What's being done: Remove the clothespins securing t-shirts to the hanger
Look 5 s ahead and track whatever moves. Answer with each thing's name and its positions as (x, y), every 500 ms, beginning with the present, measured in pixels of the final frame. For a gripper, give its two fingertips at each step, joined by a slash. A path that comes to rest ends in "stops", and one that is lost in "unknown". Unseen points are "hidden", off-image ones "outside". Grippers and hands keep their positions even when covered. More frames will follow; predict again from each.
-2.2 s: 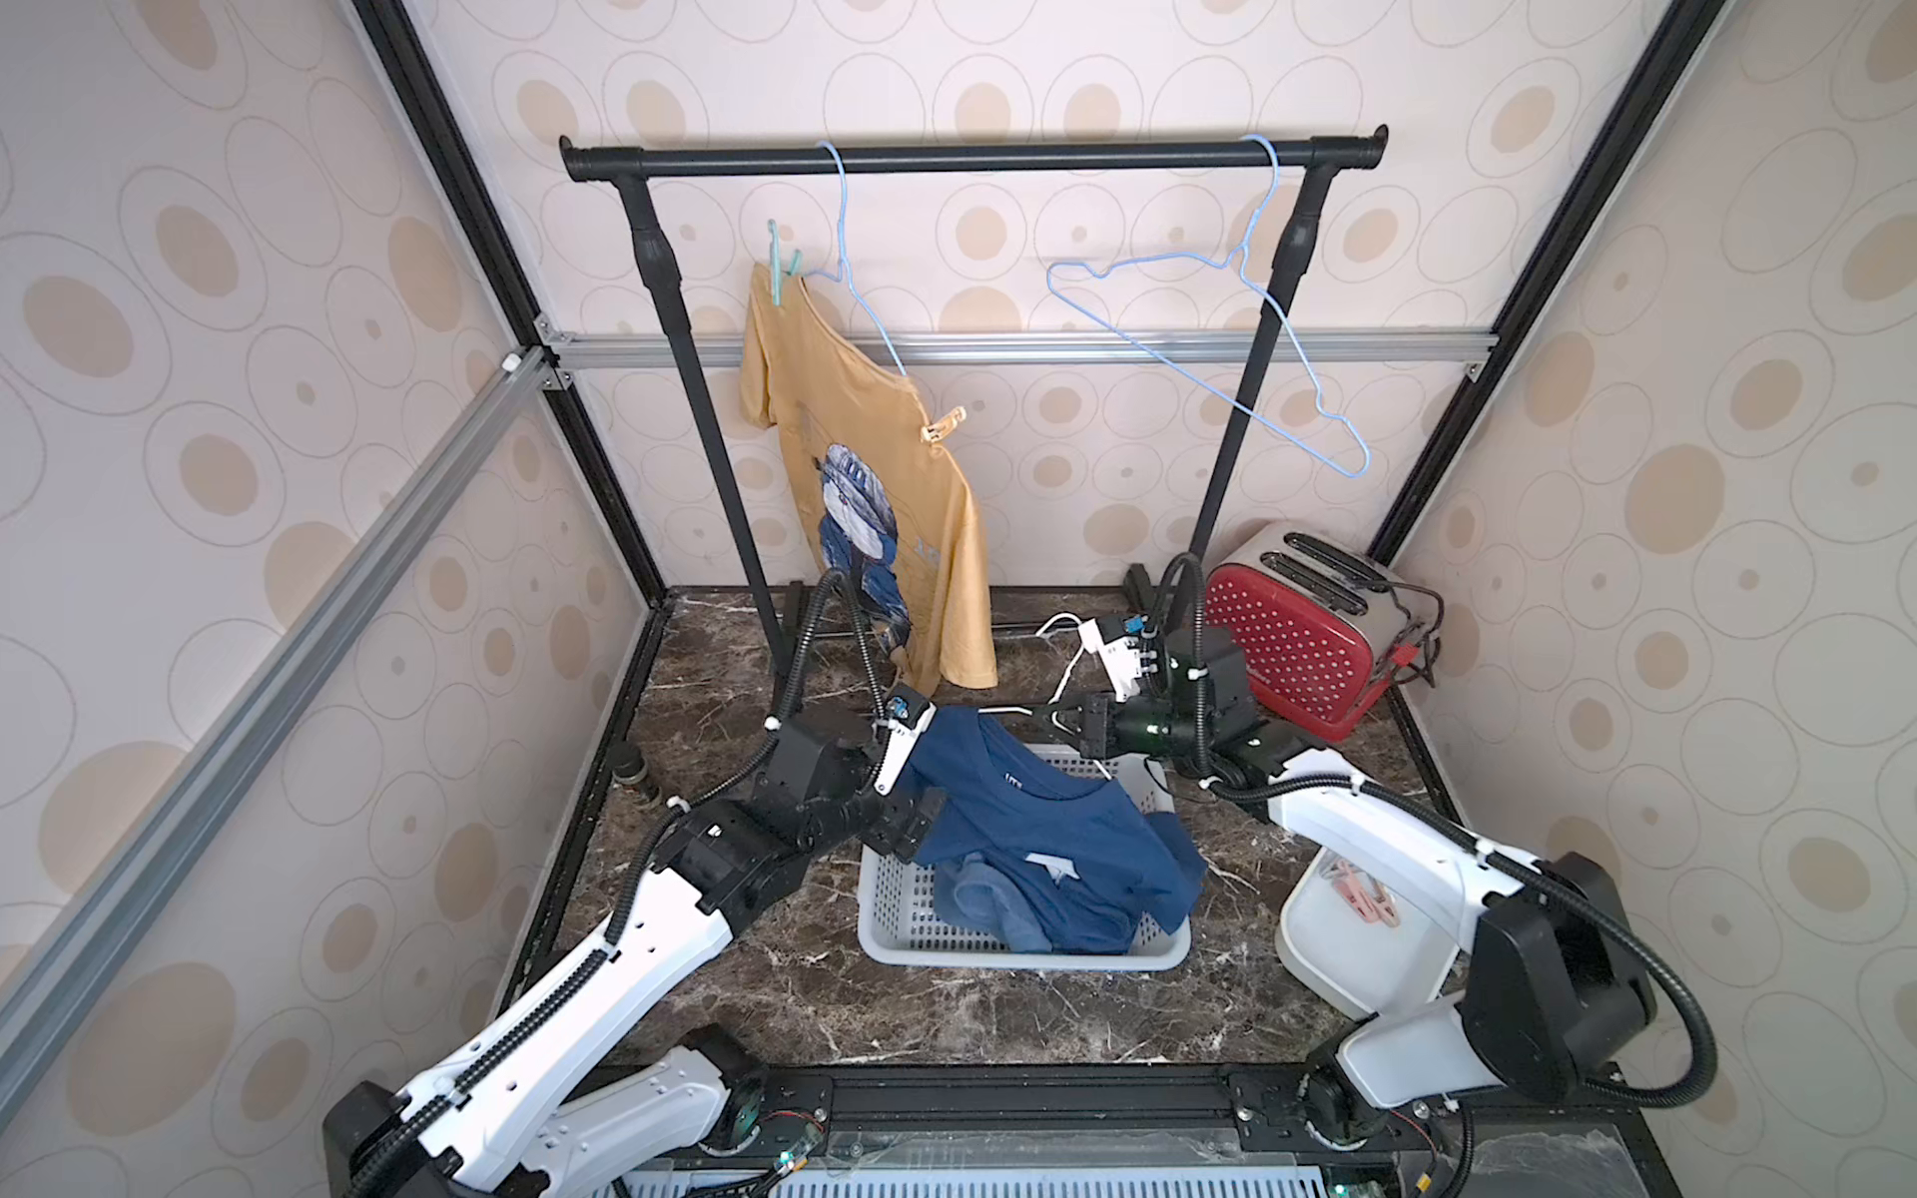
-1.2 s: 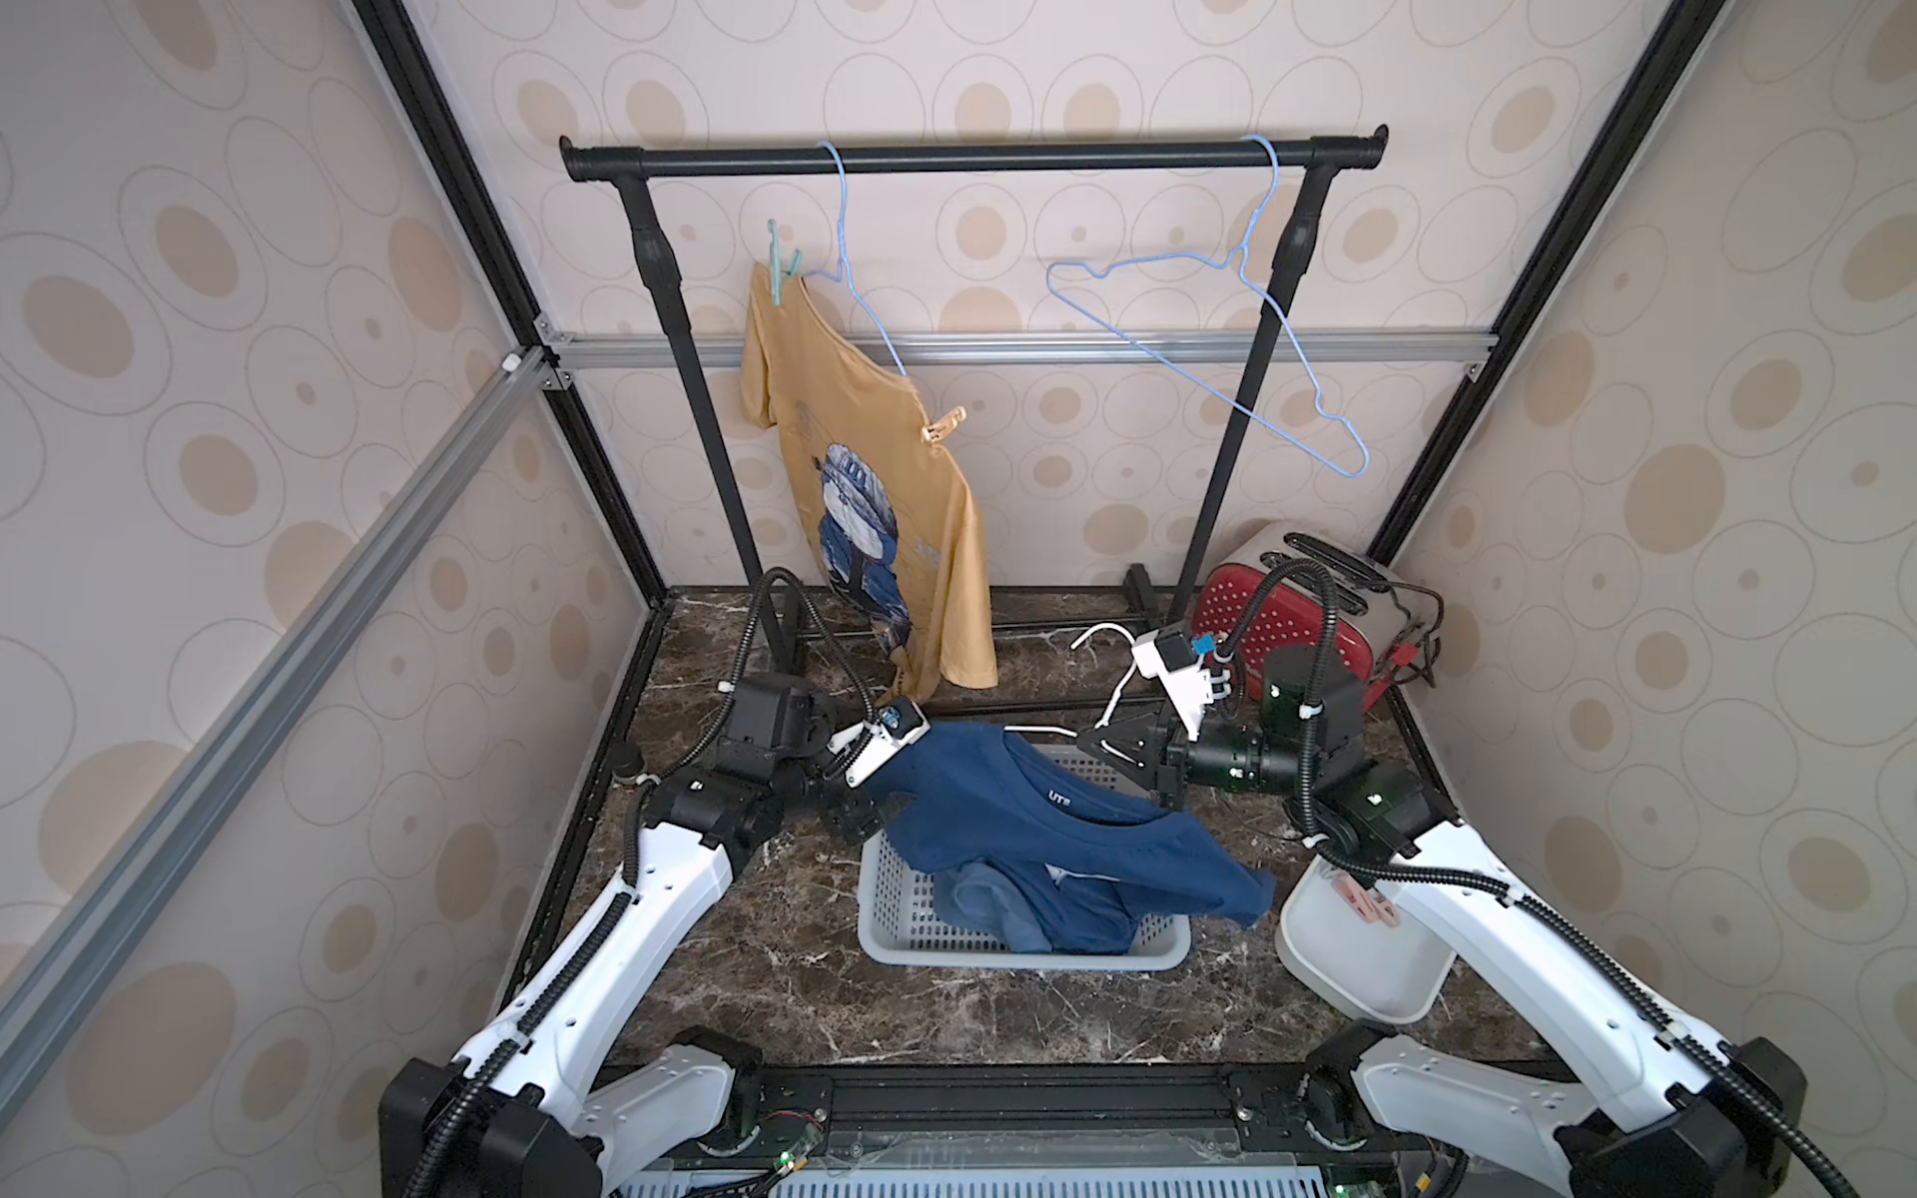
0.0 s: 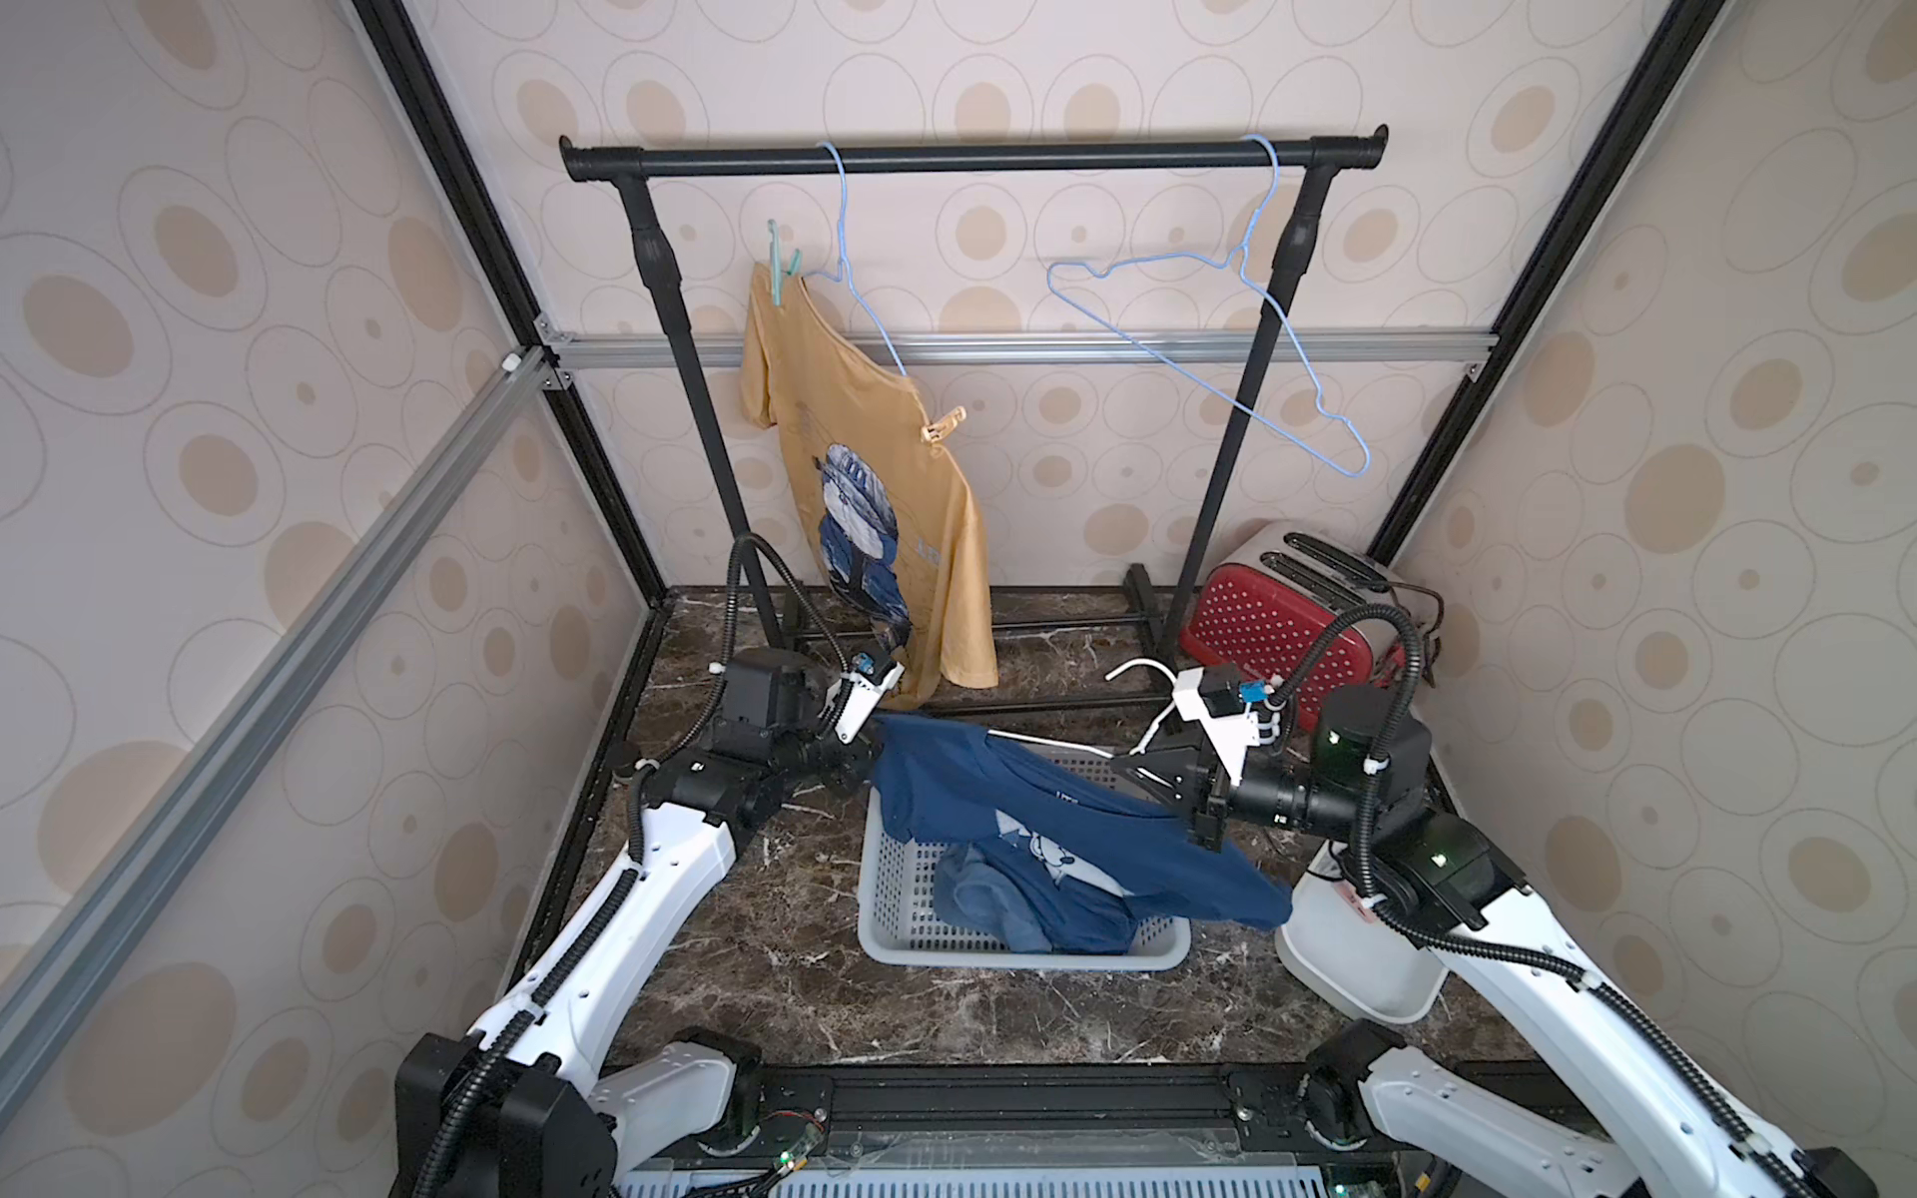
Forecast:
dark blue t-shirt: (1069, 827) (1066, 821) (1072, 827) (1054, 820) (1036, 814) (1012, 803) (966, 773) (941, 761) (1003, 821) (1029, 853) (1031, 851)
white wire hanger: (1117, 779) (1126, 773) (1123, 740) (1076, 657) (1029, 575) (1000, 512) (1045, 527) (1088, 538) (1124, 535) (1125, 542) (1124, 568)
robot's left gripper: (880, 723)/(880, 724) (859, 715)/(859, 715) (854, 709)/(854, 709) (850, 695)/(850, 695) (849, 693)/(849, 693) (840, 682)/(840, 683) (777, 590)/(778, 590) (846, 578)/(846, 578) (1082, 716)/(1082, 716) (975, 787)/(975, 788) (956, 870)/(956, 870)
robot's right gripper: (1116, 758)/(1117, 757) (1147, 754)/(1147, 753) (1149, 712)/(1149, 710) (1079, 628)/(1079, 627) (1046, 560)/(1047, 559) (1025, 483)/(1026, 482) (1112, 510)/(1113, 509) (1108, 518)/(1109, 517) (1141, 513)/(1142, 512) (1148, 517)/(1149, 516) (1137, 534)/(1138, 534)

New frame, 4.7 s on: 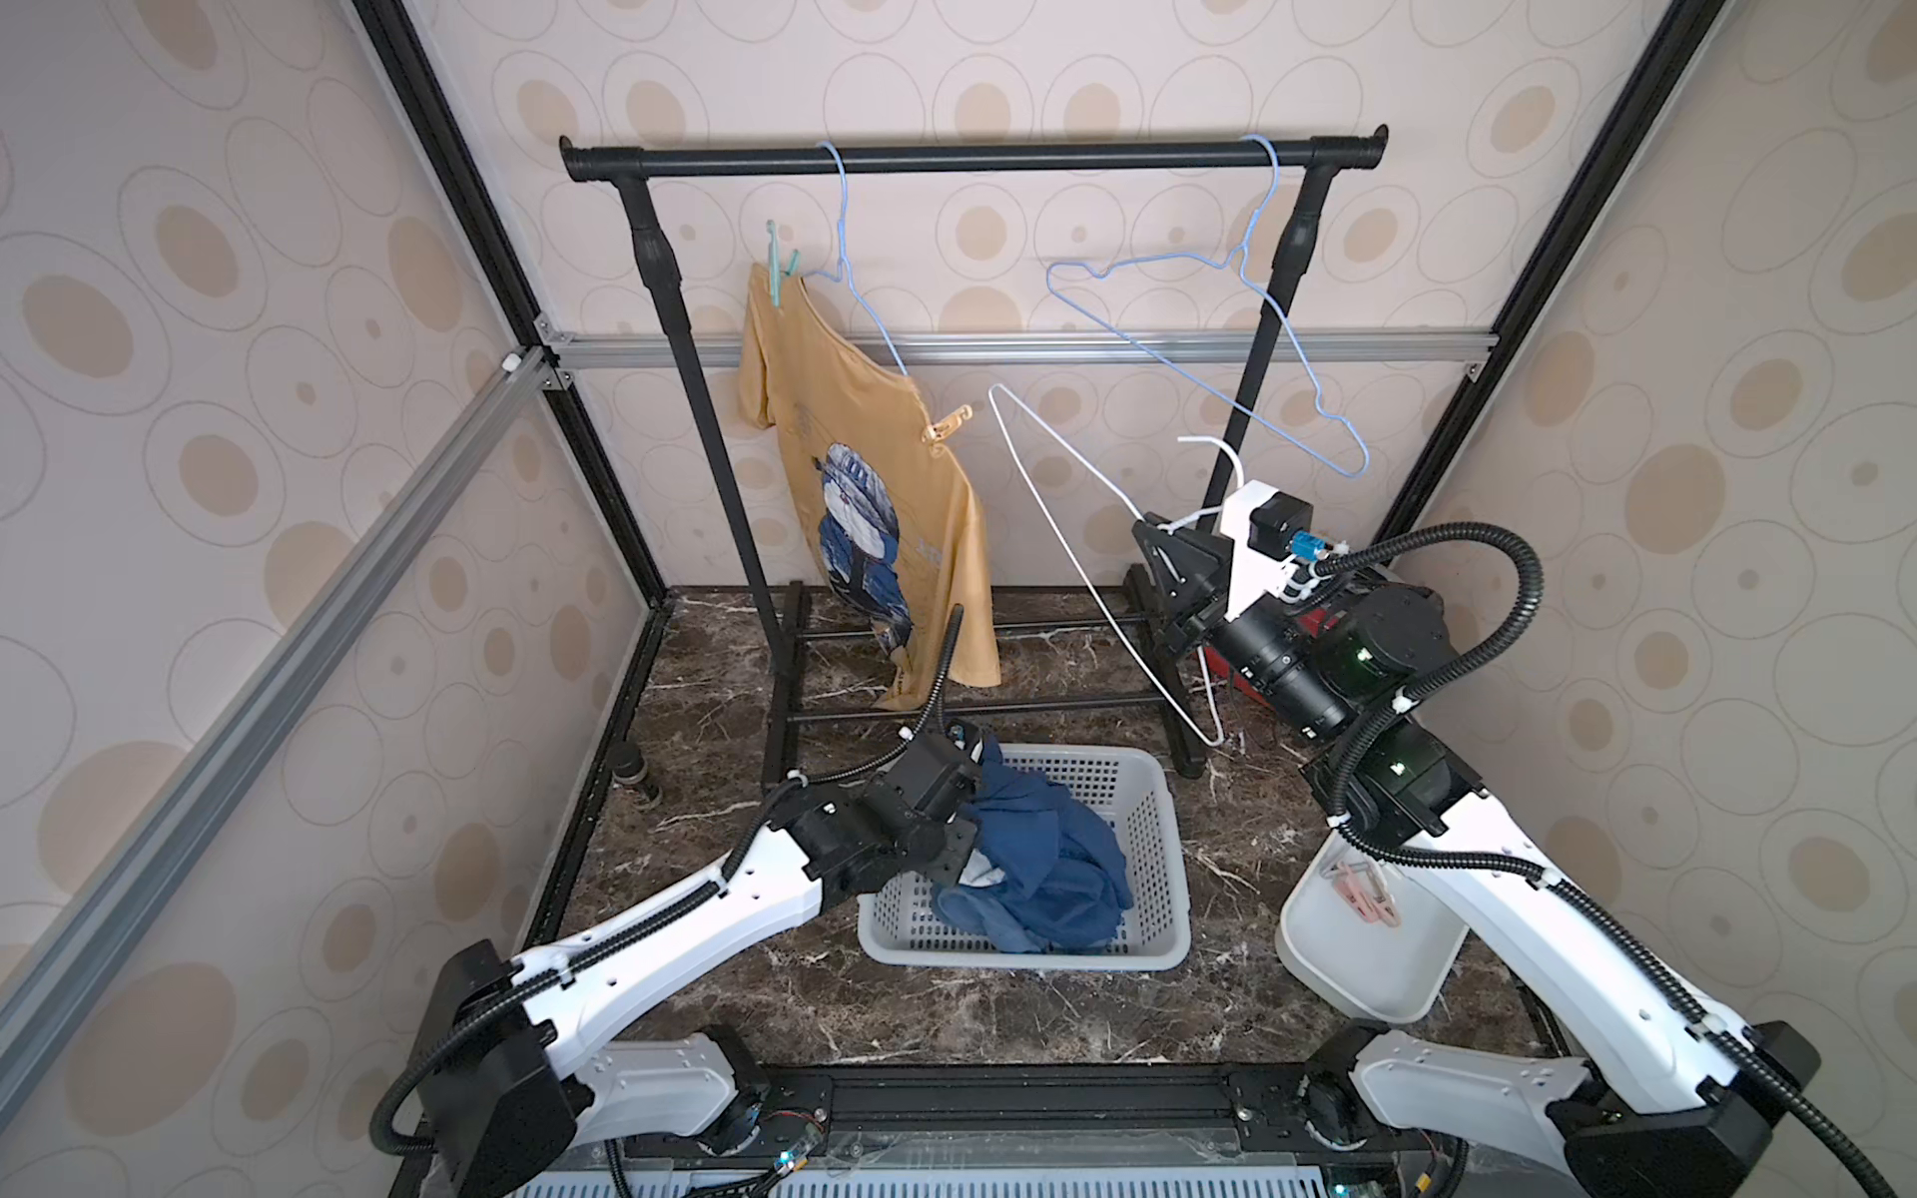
white wire hanger: (1117, 548) (1129, 581) (1150, 619) (1197, 674) (1205, 719) (1203, 742) (1204, 749) (1208, 745) (1212, 737) (1189, 716) (1171, 703)
robot's left gripper: (955, 827)/(955, 827) (957, 878)/(957, 878) (912, 846)/(974, 870) (873, 785)/(936, 839) (915, 710)/(962, 790) (1085, 653)/(1100, 704) (1146, 663)/(1149, 679) (1158, 676)/(1158, 677) (1153, 672)/(1153, 674) (1120, 647)/(1121, 648) (1108, 639)/(1108, 640)
robot's right gripper: (1141, 523)/(1142, 522) (1140, 537)/(1142, 536) (1169, 589)/(1170, 588) (1201, 627)/(1202, 626) (1196, 656)/(1197, 655) (1188, 689)/(1189, 689) (1183, 695)/(1185, 694) (1184, 690)/(1185, 690) (1185, 695)/(1221, 683) (1235, 762)/(1274, 747) (1263, 813)/(1289, 804)

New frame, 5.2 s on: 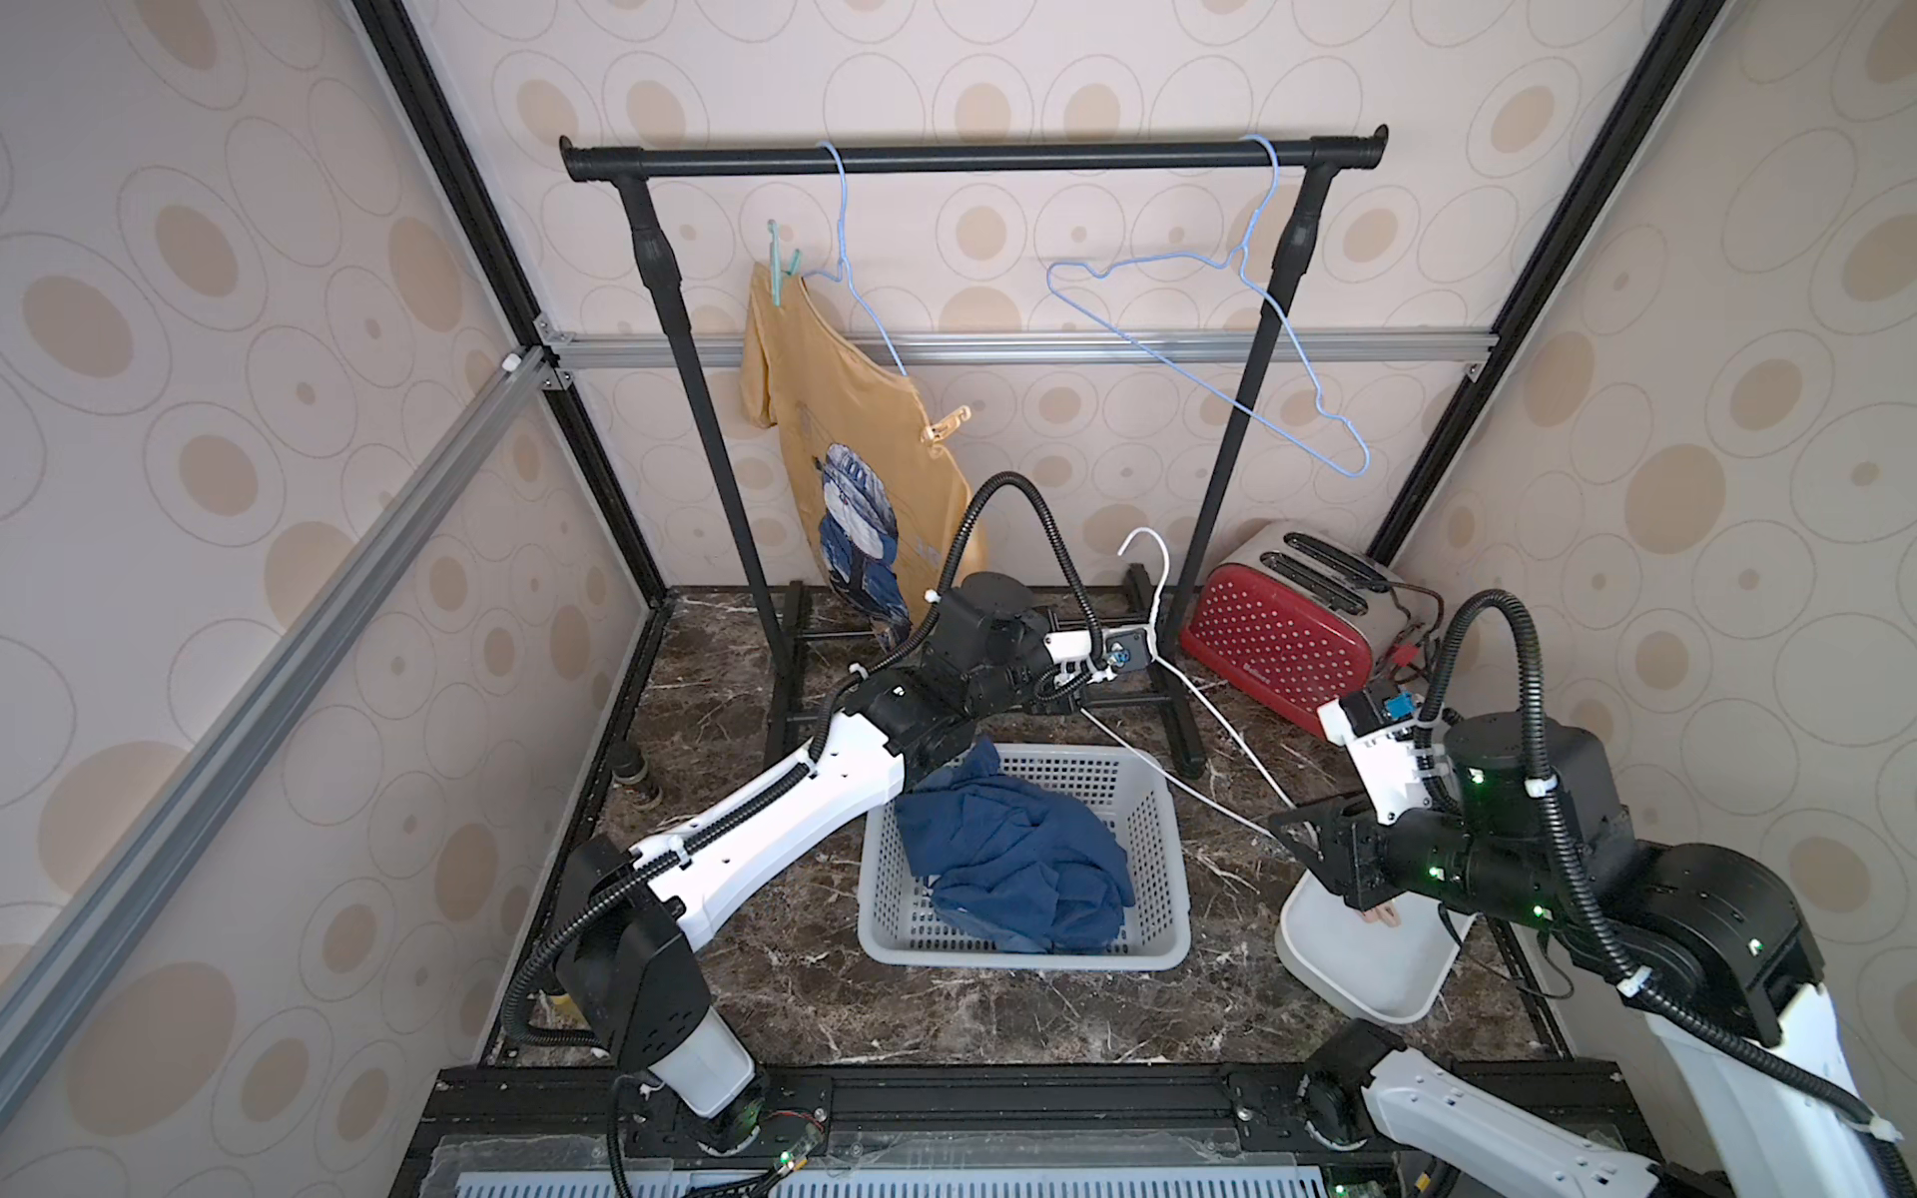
white wire hanger: (1168, 701) (1171, 698) (1201, 695) (1223, 686) (1219, 634) (1196, 527) (1173, 420) (1178, 342) stops
robot's left gripper: (1105, 636)/(1106, 638) (1104, 636)/(1105, 638) (1097, 624)/(1107, 652) (1084, 608)/(1104, 662) (1063, 614)/(1091, 671) (1037, 657)/(1065, 712) (1019, 678)/(1049, 732) (1015, 682)/(1047, 736) stops
robot's right gripper: (1271, 820)/(1294, 812) (1283, 822)/(1283, 822) (1294, 817)/(1295, 817) (1297, 810)/(1297, 810) (1292, 785)/(1293, 785) (1247, 675)/(1248, 675) (1230, 569)/(1231, 568) (1229, 494)/(1229, 493) (1206, 466)/(1206, 466) stops

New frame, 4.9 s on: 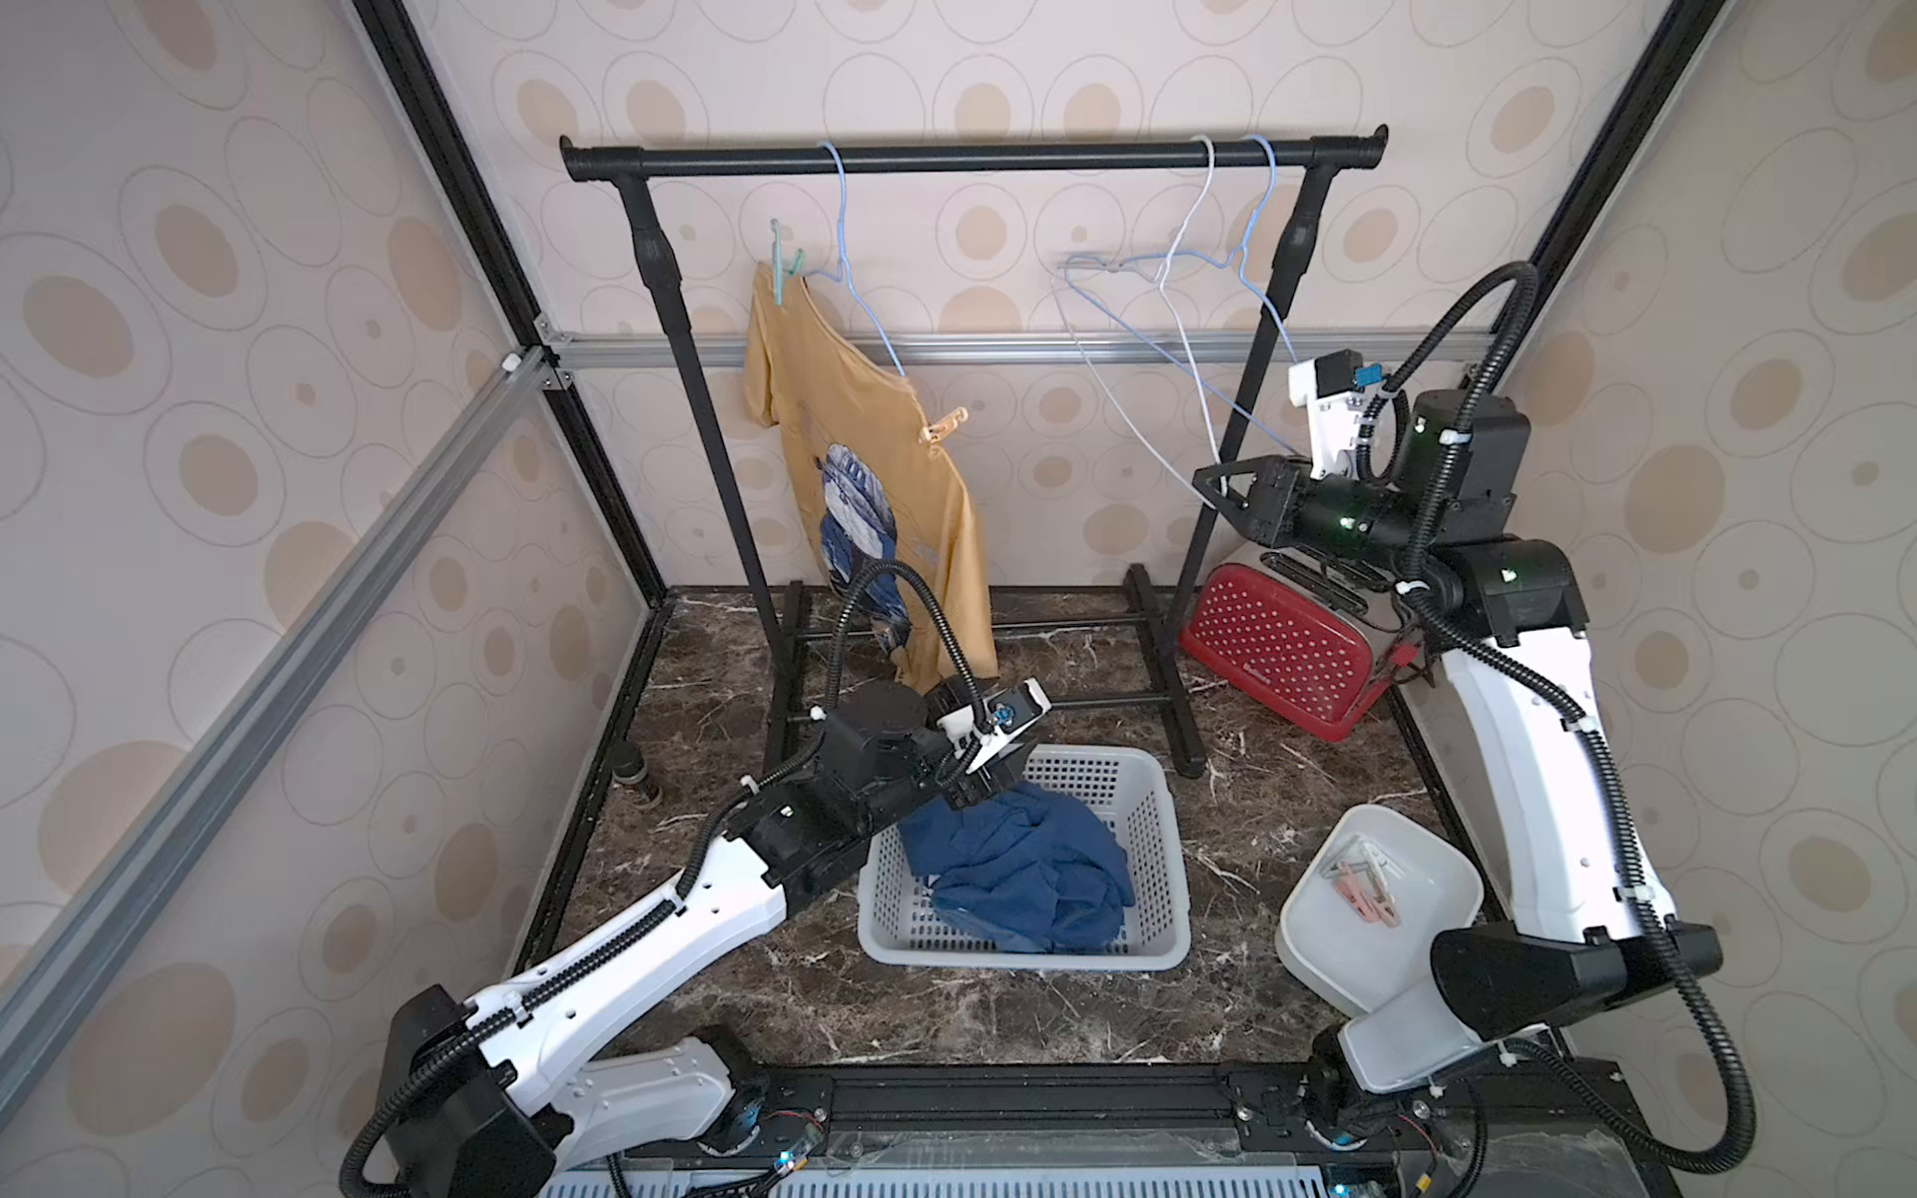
mustard yellow t-shirt: (872, 488) (872, 488) (872, 488) (872, 488) (872, 488) (872, 488) (869, 488) (864, 484) (888, 465) (953, 509) (1033, 514)
light blue wire hanger: (848, 308) (848, 308) (848, 308) (848, 308) (848, 308) (848, 308) (845, 309) (841, 303) (869, 260) (942, 307) (1046, 285)
orange clothespin: (947, 425) (947, 425) (947, 425) (947, 425) (947, 425) (947, 425) (947, 425) (955, 416) (995, 384) (1082, 432) (1220, 455)
teal clothespin: (779, 264) (779, 264) (779, 264) (779, 264) (779, 264) (779, 264) (773, 265) (753, 264) (777, 224) (837, 271) (910, 238)
robot's left gripper: (1002, 686)/(1036, 739) (999, 686)/(1034, 740) (976, 682)/(1017, 731) (901, 661)/(960, 699) (842, 648)/(908, 676) (827, 642)/(894, 668) (820, 639)/(887, 664) (819, 636)/(886, 661) (817, 635)/(884, 659) (827, 637)/(896, 663) (827, 647)/(896, 669)
robot's right gripper: (1196, 477)/(1206, 477) (1215, 485)/(1241, 482) (1272, 527)/(1308, 516) (1127, 566)/(1161, 542) (1003, 546)/(1032, 523) (952, 508)/(978, 489) (940, 462)/(948, 456) (947, 452)/(947, 452) (986, 417)/(986, 416) (1066, 476)/(1066, 476) (1213, 480)/(1213, 479)

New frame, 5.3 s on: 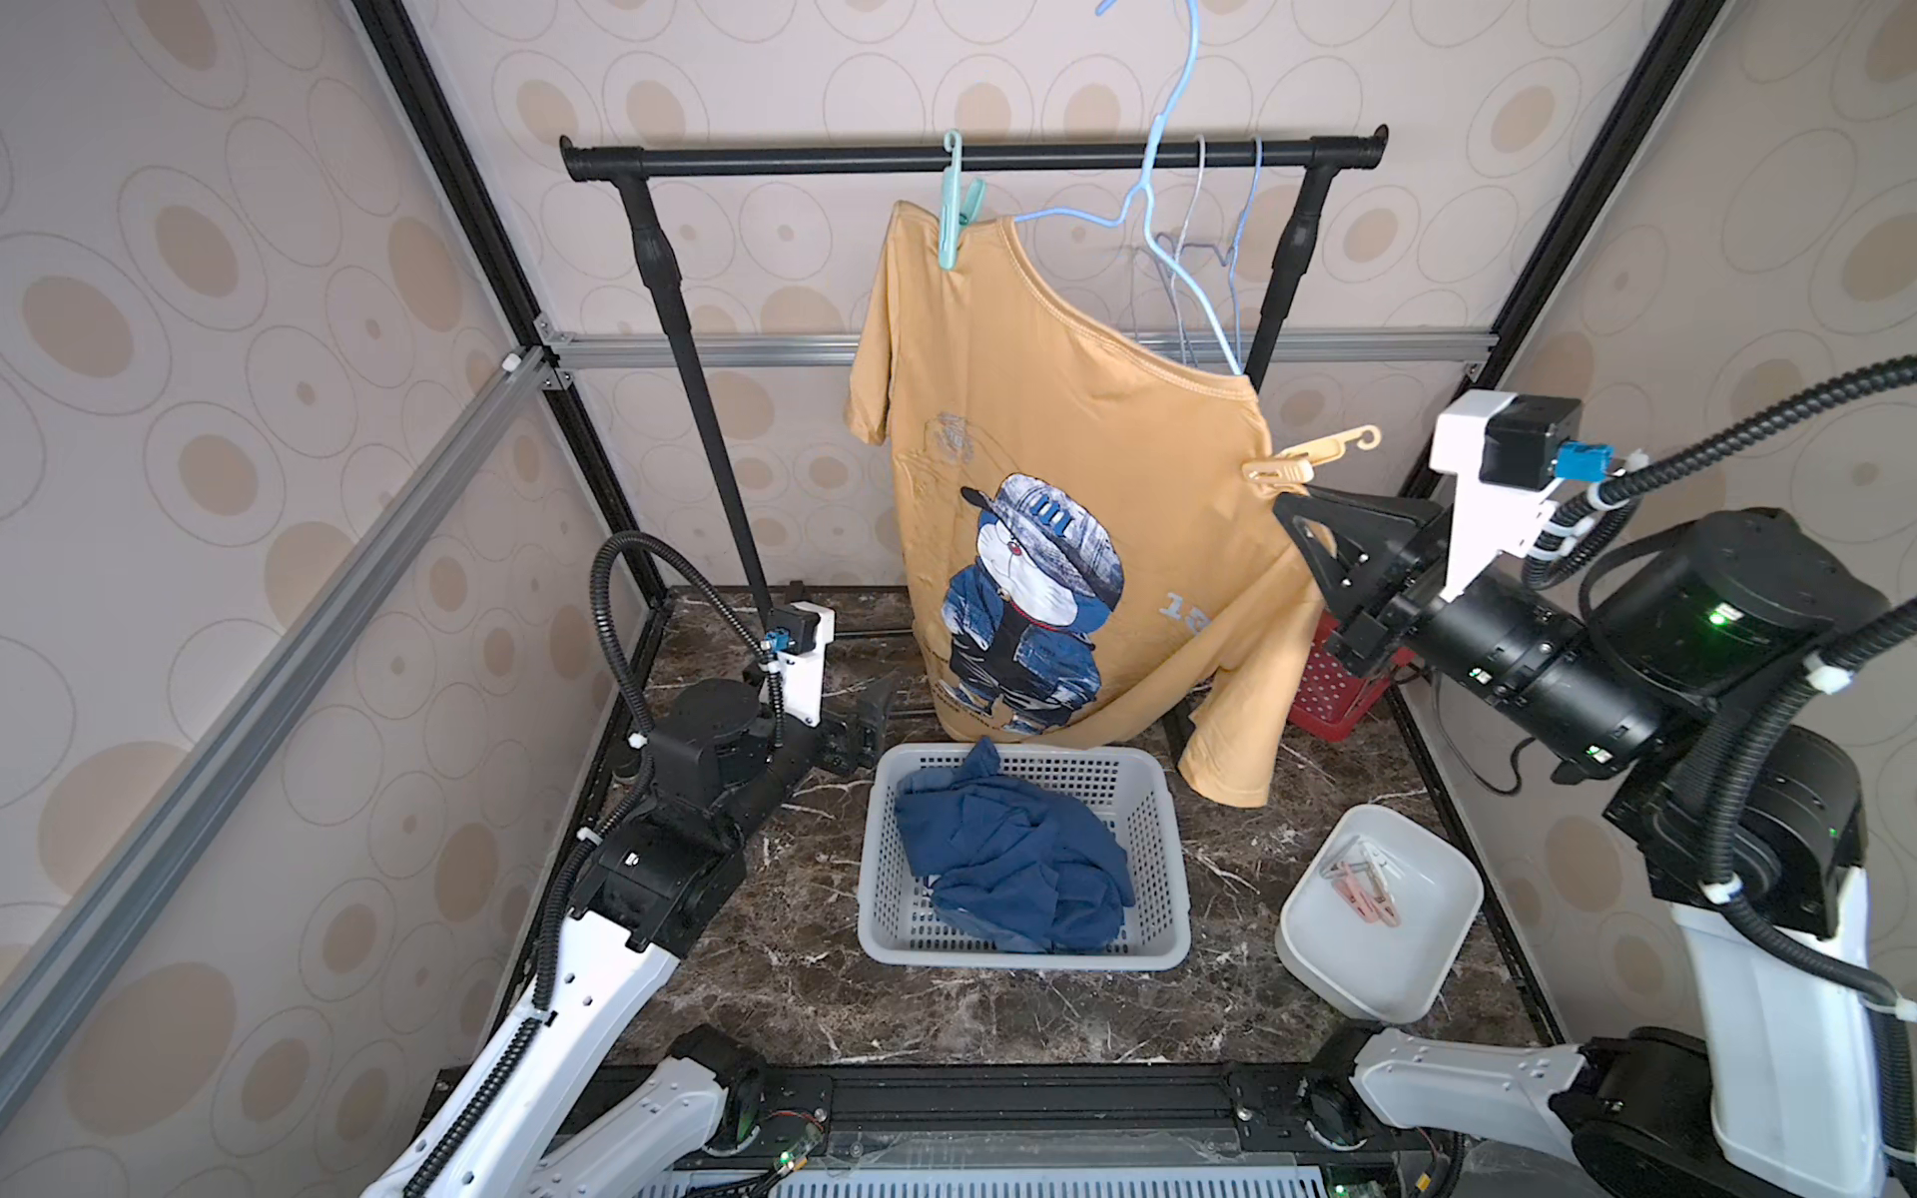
mustard yellow t-shirt: (1081, 509) (1186, 521) (1115, 626) (1063, 709) (1043, 751) (1032, 763) (1027, 771) (1027, 776) (1032, 777) (1036, 774) (1036, 760)
light blue wire hanger: (1111, 258) (1243, 243) (1140, 389) (1057, 515) (1013, 597) (1003, 614) (1000, 627) (997, 632) (1000, 635) (1004, 638) (1013, 646)
orange clothespin: (1309, 461) (1474, 500) (1346, 569) (1231, 634) (1150, 682) (1135, 694) (1132, 705) (1129, 710) (1142, 700) (1153, 673) (1148, 618)
teal clothespin: (955, 204) (1057, 168) (981, 332) (923, 471) (897, 556) (890, 578) hidden hidden hidden hidden (873, 719)
robot's left gripper: (826, 656)/(895, 674) (822, 656)/(892, 673) (818, 648)/(889, 663) (820, 630)/(891, 636) (887, 618)/(960, 645) (893, 550)/(971, 586) (947, 550)/(1002, 572) (976, 553)/(993, 559) (984, 559)/(987, 560) (990, 571)/(992, 572) (997, 582)/(998, 583)
robot's right gripper: (1282, 500)/(1283, 500) (1420, 539)/(1420, 539) (1431, 598)/(1431, 597) (1211, 675)/(1211, 674) (1148, 703)/(1148, 703) (1130, 724)/(1130, 724) (1132, 730)/(1132, 729) (1132, 735)/(1132, 734) (1119, 758)/(1141, 728) (1144, 766)/(1194, 706) (1179, 759)/(1231, 689)

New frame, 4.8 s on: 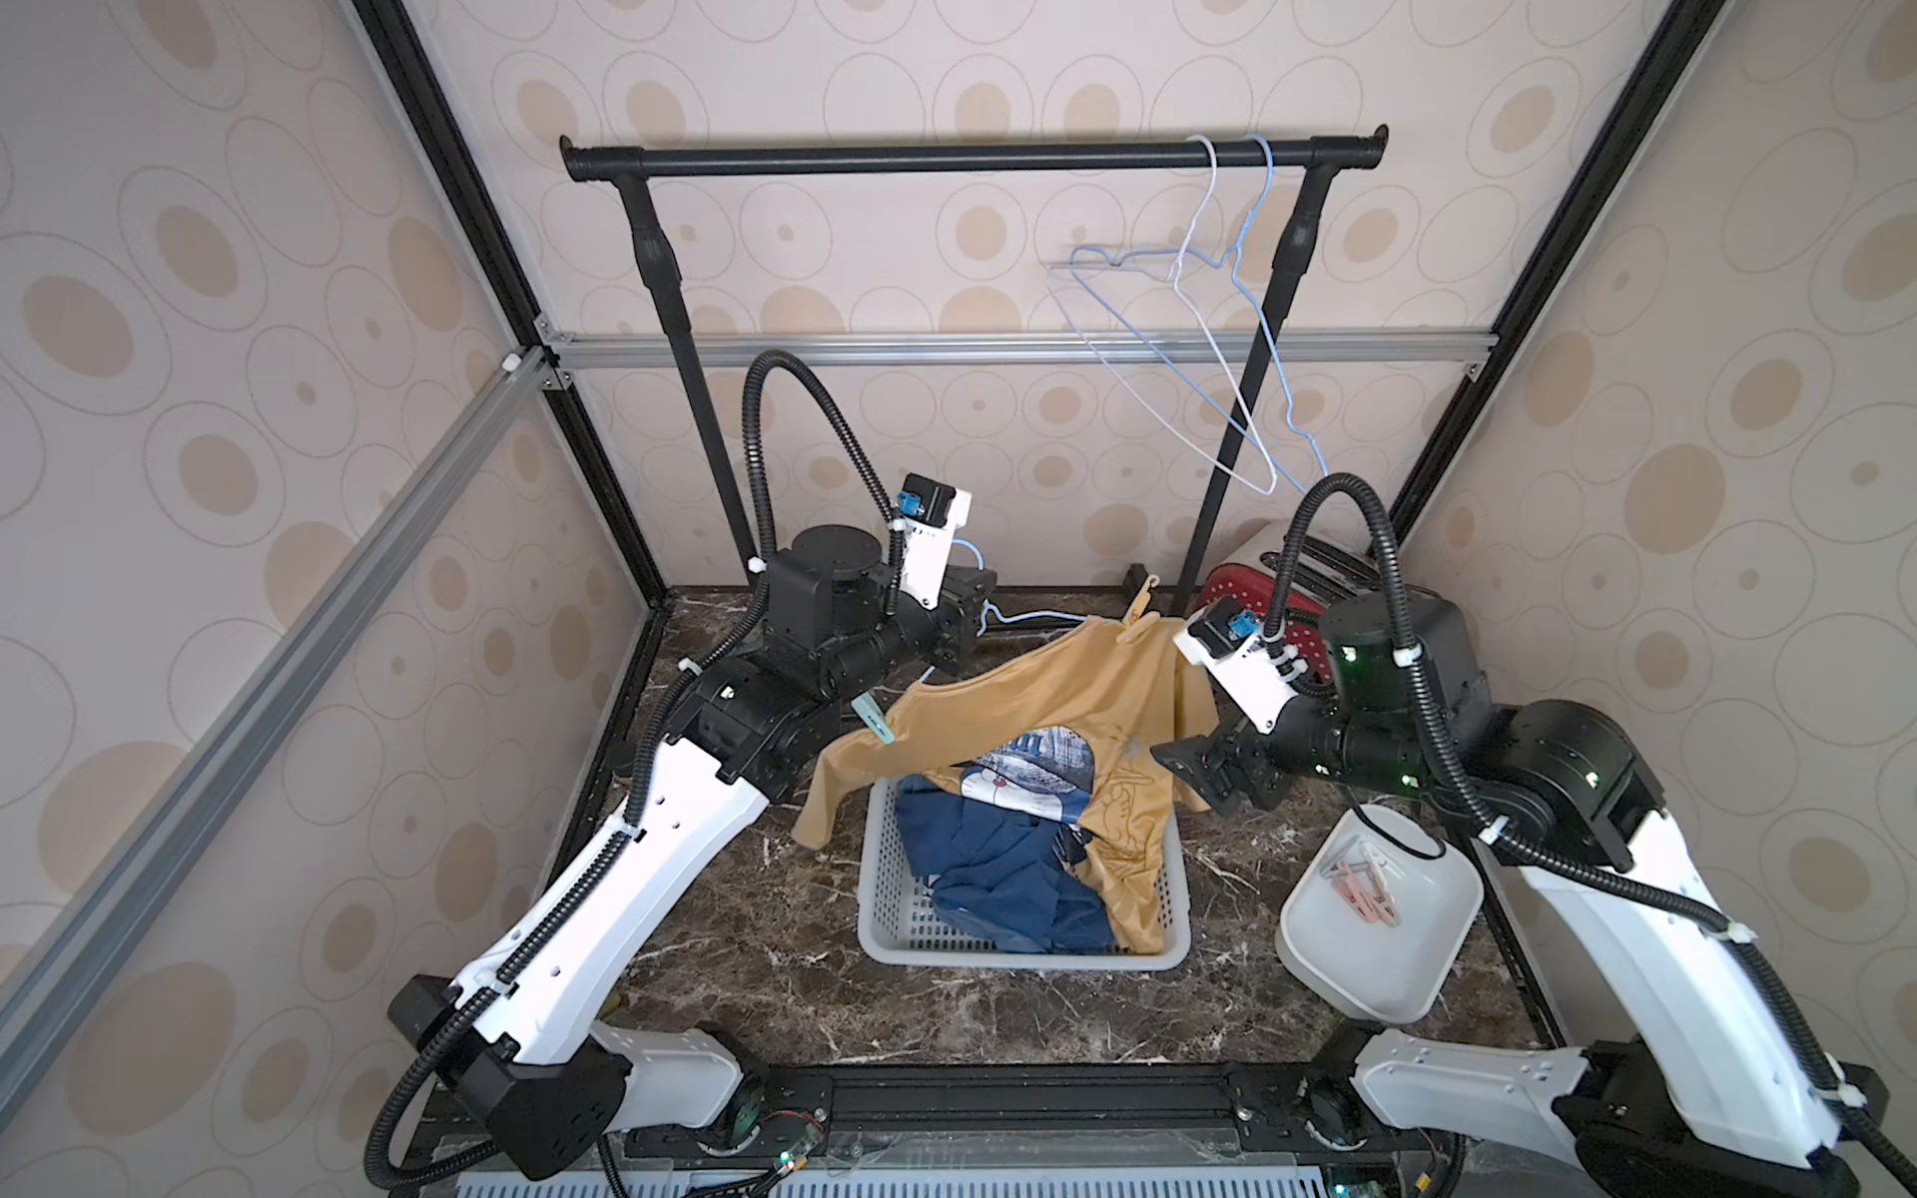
mustard yellow t-shirt: (1036, 755) (1036, 767) (1036, 803) stops
light blue wire hanger: (1009, 638) (1018, 659) (1012, 710) (1009, 722) (1011, 724) stops
orange clothespin: (1138, 602) (1162, 641) (1171, 716) (1162, 740) (1162, 745) (1166, 747) (1176, 742) hidden hidden hidden hidden
teal clothespin: (872, 716) (875, 725) (863, 746) (863, 758) (866, 760) (869, 762) (869, 765) (872, 769) stops
robot's left gripper: (993, 579)/(994, 580) (1014, 605)/(1015, 606) (1008, 662)/(1009, 664) (1010, 681)/(1011, 682) (1011, 685)/(1012, 686) (1011, 684)/(1012, 685) (1015, 685)/(1016, 686) stops
robot's right gripper: (1159, 751)/(1214, 686) (1215, 761)/(1260, 674) (1235, 794)/(1257, 697) (1181, 795)/(1191, 710) (1167, 779)/(1173, 729) (1171, 764)/(1174, 741) (1180, 755)/(1182, 739) (1293, 758)/(1300, 744) (1364, 867)/(1371, 858) (1371, 911)/(1381, 902) (1359, 925)/(1378, 906)

